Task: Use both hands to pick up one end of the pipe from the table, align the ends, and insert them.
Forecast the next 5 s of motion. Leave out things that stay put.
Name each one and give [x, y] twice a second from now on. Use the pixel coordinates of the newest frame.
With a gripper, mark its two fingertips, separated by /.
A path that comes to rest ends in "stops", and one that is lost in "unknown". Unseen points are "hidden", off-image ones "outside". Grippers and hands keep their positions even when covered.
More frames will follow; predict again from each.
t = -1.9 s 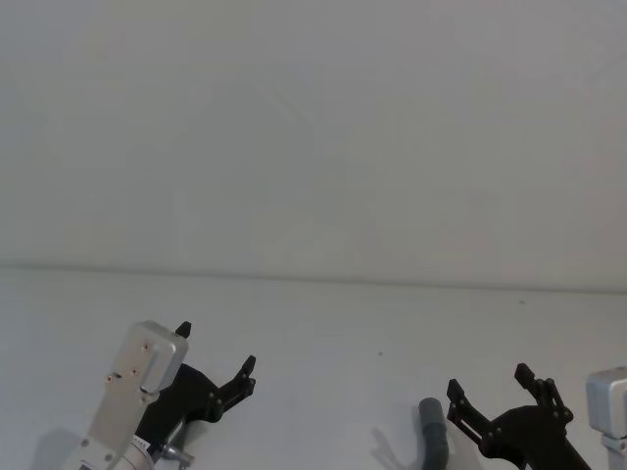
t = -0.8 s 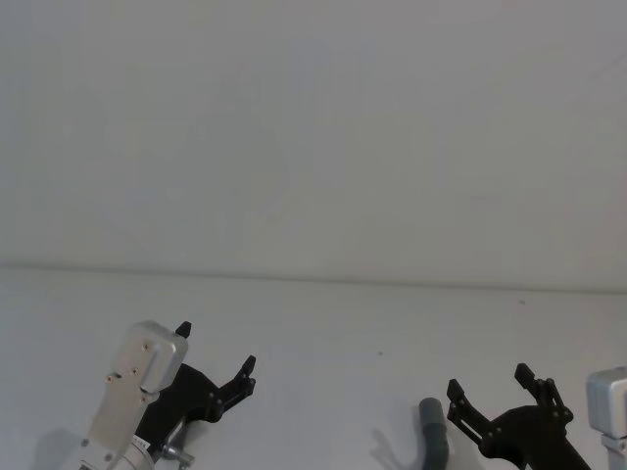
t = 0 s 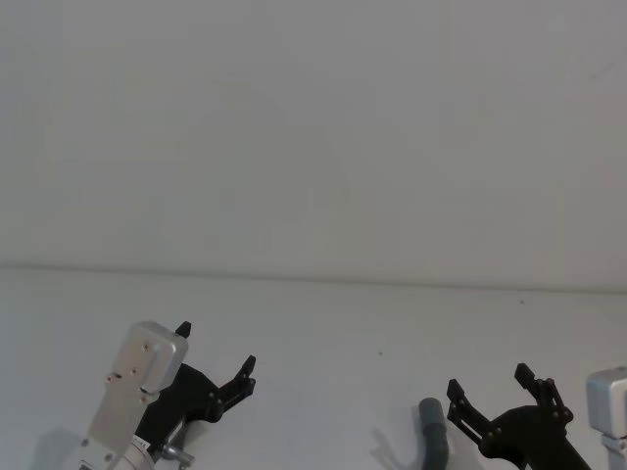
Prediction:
robot's left gripper: [192, 325]/[253, 360] [192, 325]/[253, 360] [191, 327]/[252, 361] [176, 351]/[239, 381] [154, 375]/[215, 402] [148, 385]/[208, 410] [153, 390]/[213, 413] [155, 382]/[215, 405] [156, 386]/[217, 405] [148, 384]/[210, 403] [151, 379]/[211, 397]

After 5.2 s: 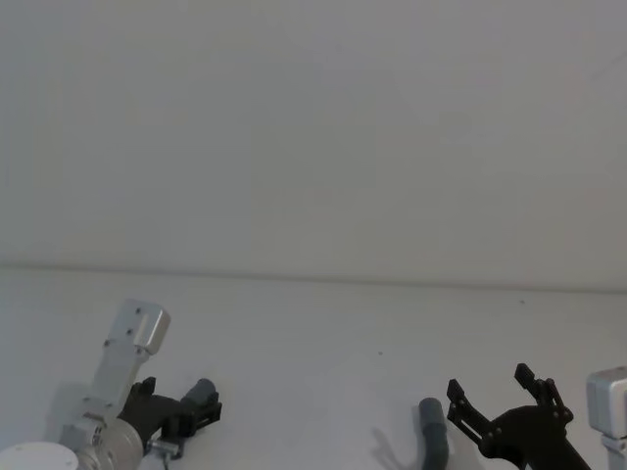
robot's left gripper: [156, 380]/[215, 397] [158, 382]/[216, 399] [159, 383]/[217, 403] [165, 393]/[222, 412] [175, 399]/[218, 413] [187, 403]/[206, 409] stops
robot's right gripper: [449, 384]/[515, 366] [449, 384]/[515, 366] [449, 384]/[515, 366] [449, 384]/[515, 366] [449, 384]/[515, 366] [449, 384]/[515, 366] [449, 384]/[515, 366] [436, 398]/[501, 380] [423, 433]/[487, 414] [419, 450]/[484, 433] [402, 435]/[468, 419]

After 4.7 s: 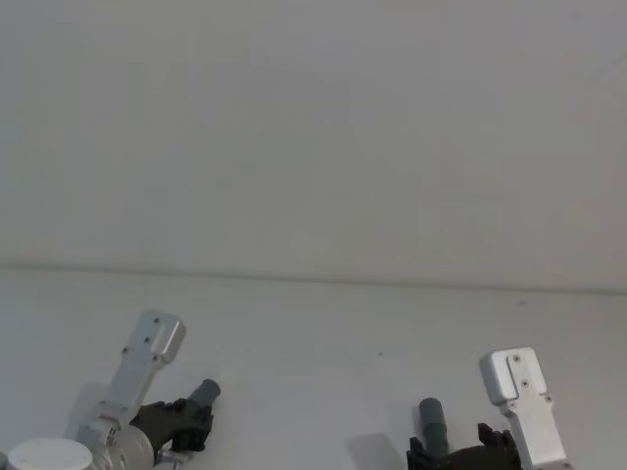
gray pipe with white connector: [192, 409] [192, 409] [192, 409] [192, 409] [192, 409] [192, 409] [192, 409] [192, 409] [196, 404] [210, 378] [225, 361]
gray corrugated pipe: [434, 446] [434, 446] [434, 446] [434, 446] [436, 445] [437, 445] [436, 441] [435, 424] [429, 397] [418, 388] [406, 395]
robot's left gripper: [187, 404]/[206, 410] [187, 404]/[206, 410] [187, 404]/[206, 410] [187, 404]/[206, 410] [187, 404]/[206, 410] [187, 404]/[206, 410] [187, 404]/[206, 410] [187, 404]/[206, 410] [189, 403]/[208, 410] [202, 372]/[220, 382] [221, 352]/[236, 367]
robot's right gripper: [412, 443]/[477, 426] [403, 437]/[468, 421] [409, 444]/[475, 430] [408, 454]/[474, 443] [418, 458]/[464, 451] [432, 458]/[451, 456] [433, 459]/[451, 457] [435, 441]/[452, 437] [431, 417]/[447, 411] [420, 407]/[434, 397] [409, 413]/[422, 399]

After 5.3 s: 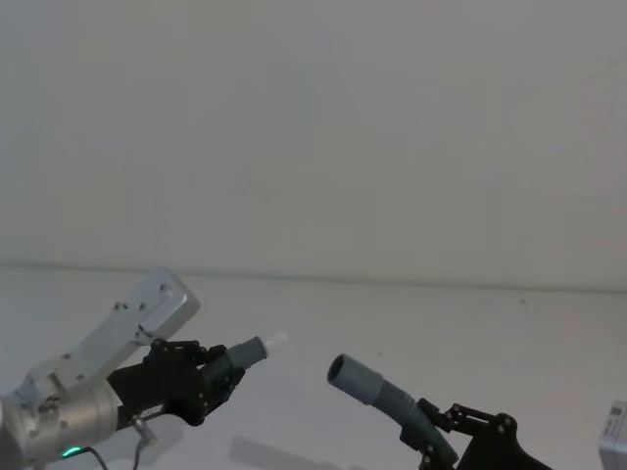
gray pipe with white connector: [231, 361] [221, 369] [215, 374] [223, 370] [230, 365] [234, 362] [237, 359] [246, 360] [254, 357] [258, 351] [262, 346]
robot's left gripper: [228, 354]/[241, 371] [212, 365]/[225, 385] [209, 365]/[220, 387] [224, 350]/[232, 374] [229, 352]/[236, 377] [231, 354]/[237, 378] [233, 348]/[238, 373] [241, 349]/[245, 374] [250, 348]/[253, 373] [253, 341]/[255, 366] [260, 337]/[260, 361]
robot's right gripper: [403, 427]/[414, 409] [399, 425]/[409, 407] [390, 424]/[401, 406] [384, 433]/[394, 414] [392, 420]/[402, 404] [397, 413]/[407, 398] stops

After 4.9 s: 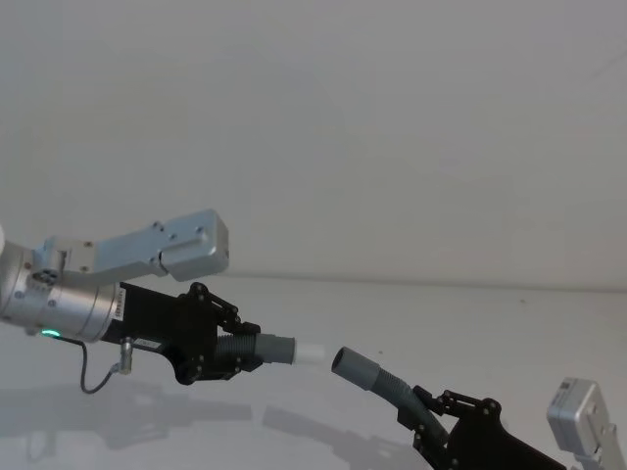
gray pipe with white connector: [262, 347] [264, 344] [269, 342] [273, 340] [276, 340] [278, 342] [281, 341] [284, 341] [284, 340] [287, 339] [291, 338]
robot's left gripper: [259, 338]/[259, 362] [262, 335]/[262, 359] [267, 332]/[266, 356] [271, 329]/[269, 353] [274, 330]/[272, 353] [277, 332]/[274, 356] [283, 333]/[280, 356] [283, 331]/[280, 354] [282, 331]/[278, 354] [286, 330]/[282, 353] [291, 328]/[286, 351]

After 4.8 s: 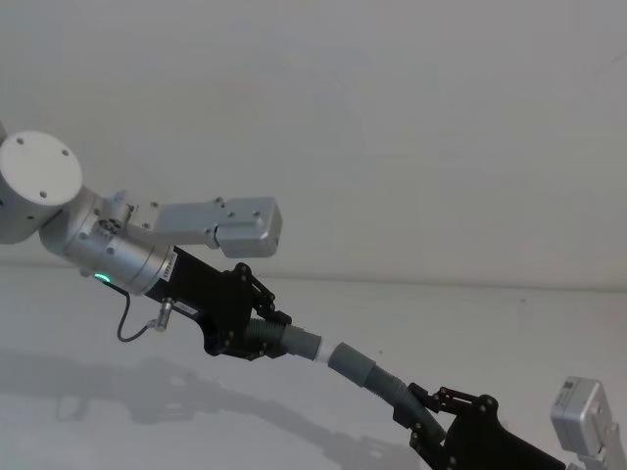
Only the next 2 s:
gray pipe with white connector: [289, 338] [293, 339] [295, 343] [288, 351] [286, 356]
robot's left gripper: [289, 329]/[284, 352] [296, 328]/[291, 351] [297, 334]/[292, 357] [290, 344]/[285, 367] [287, 349]/[282, 373]

